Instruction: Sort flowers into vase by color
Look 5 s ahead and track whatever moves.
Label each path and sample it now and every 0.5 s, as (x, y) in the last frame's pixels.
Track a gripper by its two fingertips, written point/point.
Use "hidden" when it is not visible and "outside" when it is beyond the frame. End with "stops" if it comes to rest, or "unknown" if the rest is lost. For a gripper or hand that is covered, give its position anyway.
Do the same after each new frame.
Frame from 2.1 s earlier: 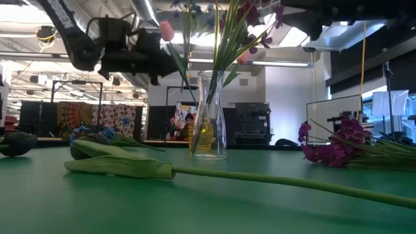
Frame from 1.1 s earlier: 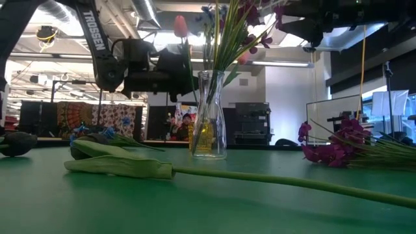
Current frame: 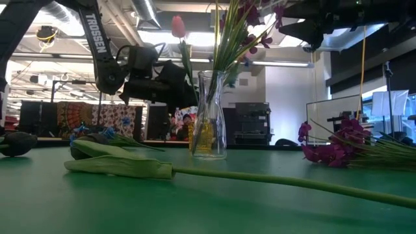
blue flower bunch: (113, 137) (113, 137) (113, 137) (113, 137) (113, 137) (113, 137) (113, 137) (114, 137) (121, 136) (142, 128) (159, 113)
robot's left gripper: (206, 100)/(207, 98) (192, 94)/(196, 90) (159, 97)/(165, 94) (143, 115)/(151, 111) (128, 127)/(137, 124) (128, 136)/(137, 133) (125, 136)/(135, 133) (126, 146)/(135, 143) (130, 150)/(138, 147) (141, 144)/(142, 143) (165, 115)/(166, 114)
robot's right gripper: (281, 14)/(280, 29) (281, 15)/(280, 31) (281, 20)/(280, 35) (281, 24)/(280, 38) (282, 28)/(281, 40) (283, 33)/(282, 45) stops

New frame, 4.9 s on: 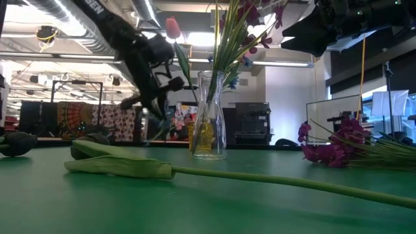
blue flower bunch: (158, 121) (162, 80) (177, 22) (185, 22) (190, 28) (190, 33) (193, 37) (197, 41) (199, 43) (201, 47) (201, 53)
pink tulip: (184, 64) (184, 64) (184, 64) (184, 64) (185, 64) (185, 64) (185, 64) (187, 64) (189, 63) (191, 63) (193, 63)
robot's left gripper: (163, 120)/(164, 119) (162, 89)/(163, 89) (176, 35)/(176, 35) (188, 27)/(189, 27) (188, 40)/(188, 40) (191, 56)/(191, 55) (195, 50)/(195, 49) (202, 60)/(202, 59) (205, 62)/(205, 61) (205, 61)/(205, 61) (212, 69)/(212, 69)
robot's right gripper: (283, 34)/(282, 45) (282, 34)/(282, 45) (282, 35)/(282, 46) (282, 36)/(282, 46) (282, 38)/(283, 48) (281, 38)/(283, 48) (281, 38)/(284, 49) (281, 39)/(284, 49) (281, 40)/(284, 50) (274, 48)/(278, 57) (274, 48)/(278, 57)

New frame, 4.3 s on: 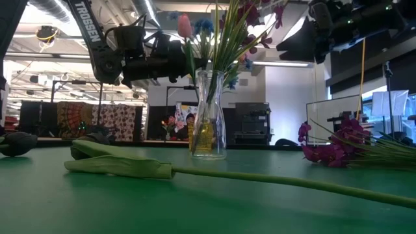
blue flower bunch: (201, 45) (201, 51) (201, 57) (200, 63) (195, 69) (189, 74) (183, 77) (182, 78) stops
robot's left gripper: (205, 61)/(205, 61) (207, 65)/(208, 65) (212, 73)/(212, 73) (212, 81)/(212, 80) (201, 84)/(203, 82) (178, 93)/(181, 91) (157, 97)/(161, 93) (147, 72)/(149, 66) (149, 45)/(151, 38) (153, 36)/(154, 28) (151, 27)/(150, 18)
robot's right gripper: (277, 48)/(280, 57) (274, 48)/(278, 57) (274, 48)/(278, 57) (275, 49)/(278, 58) (274, 48)/(278, 57) (274, 47)/(277, 56) (277, 45)/(280, 54) (298, 31)/(298, 45) (336, 55)/(330, 71) (401, 102)/(387, 111) outside

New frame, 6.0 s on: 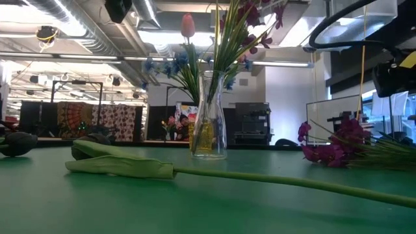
purple flower bunch: (361, 150) (363, 150) (352, 121) (326, 58) (270, 5) hidden hidden (246, 4) (245, 7) (243, 5) hidden

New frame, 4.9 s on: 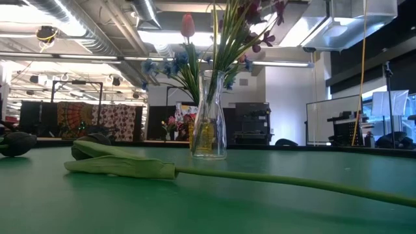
purple flower bunch: hidden hidden hidden hidden hidden hidden hidden hidden (195, 5) (204, 13) (211, 20)
robot's left gripper: outside outside outside outside outside outside outside outside (193, 3)/(193, 2) (205, 26)/(205, 25) (208, 39)/(208, 38)

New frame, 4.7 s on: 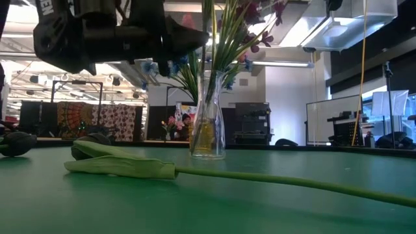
purple flower bunch: (208, 16) (213, 22) (215, 35) (217, 40) stops
robot's left gripper: (207, 37)/(208, 36) (208, 42)/(209, 39) (204, 54)/(206, 45) (170, 53)/(171, 42) (128, 58)/(126, 44) (89, 69)/(86, 54) outside (84, 56)/(80, 36) (101, 46)/(97, 28) (107, 48)/(106, 31) (108, 47)/(107, 30)
robot's right gripper: outside outside outside outside outside outside outside (274, 49)/(259, 63) (270, 110)/(253, 119) (262, 142)/(244, 148) (259, 189)/(253, 179)

